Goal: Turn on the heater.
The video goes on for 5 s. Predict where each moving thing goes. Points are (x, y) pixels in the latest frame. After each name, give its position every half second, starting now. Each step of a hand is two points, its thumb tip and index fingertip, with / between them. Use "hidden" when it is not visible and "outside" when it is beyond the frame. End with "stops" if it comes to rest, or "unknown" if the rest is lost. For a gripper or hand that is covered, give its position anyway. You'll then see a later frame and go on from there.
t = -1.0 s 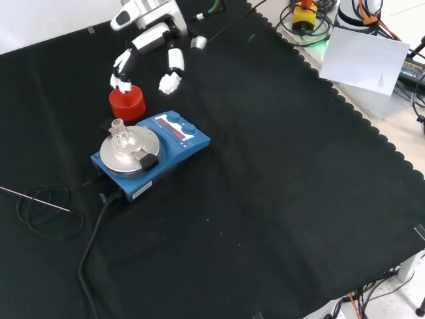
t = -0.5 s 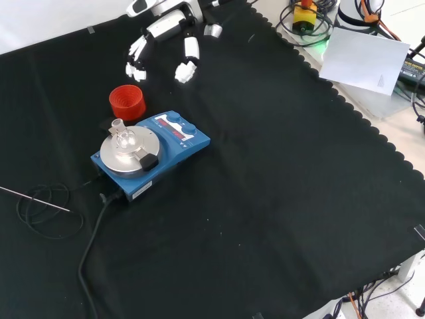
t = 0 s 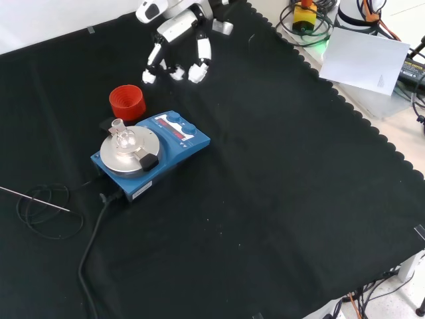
white robot hand: (195, 78)/(148, 79) (209, 76)/(163, 83) (212, 76)/(170, 89) (214, 80)/(175, 100) (217, 82)/(180, 107) (219, 85)/(186, 113) (220, 88)/(188, 118) (219, 91)/(188, 122) stops

